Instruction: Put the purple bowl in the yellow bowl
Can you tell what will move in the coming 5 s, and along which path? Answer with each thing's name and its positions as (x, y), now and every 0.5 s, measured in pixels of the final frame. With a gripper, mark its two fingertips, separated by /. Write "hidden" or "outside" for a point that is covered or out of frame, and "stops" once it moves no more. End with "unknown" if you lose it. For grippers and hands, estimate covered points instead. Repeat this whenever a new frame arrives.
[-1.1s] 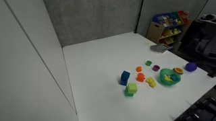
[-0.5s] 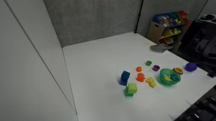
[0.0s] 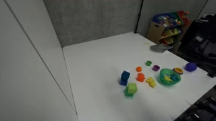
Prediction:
gripper: (212, 42)/(194, 46) (191, 51)/(176, 51) (180, 57)/(168, 58) (179, 58)/(167, 59) (172, 57)/(160, 58) (165, 60)/(155, 60) (166, 60)/(156, 60) (169, 63)/(158, 62) (171, 68)/(161, 67) (169, 68)/(159, 67) (167, 68)/(157, 67)

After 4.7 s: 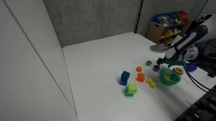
small purple bowl: (156, 68) (156, 68) (159, 66) (162, 64) (172, 63) (180, 67) (183, 67) (182, 67) (180, 68) (179, 70) (179, 71)
gripper: (168, 67)/(159, 66) (165, 69)/(157, 68) (160, 69)/(158, 68) (164, 65)/(163, 65) (177, 64)/(175, 63) (186, 69)/(185, 68) (188, 68)/(187, 68) (186, 68)/(185, 68) (186, 70)/(183, 69) (188, 71)/(178, 68) (184, 68)/(173, 65)

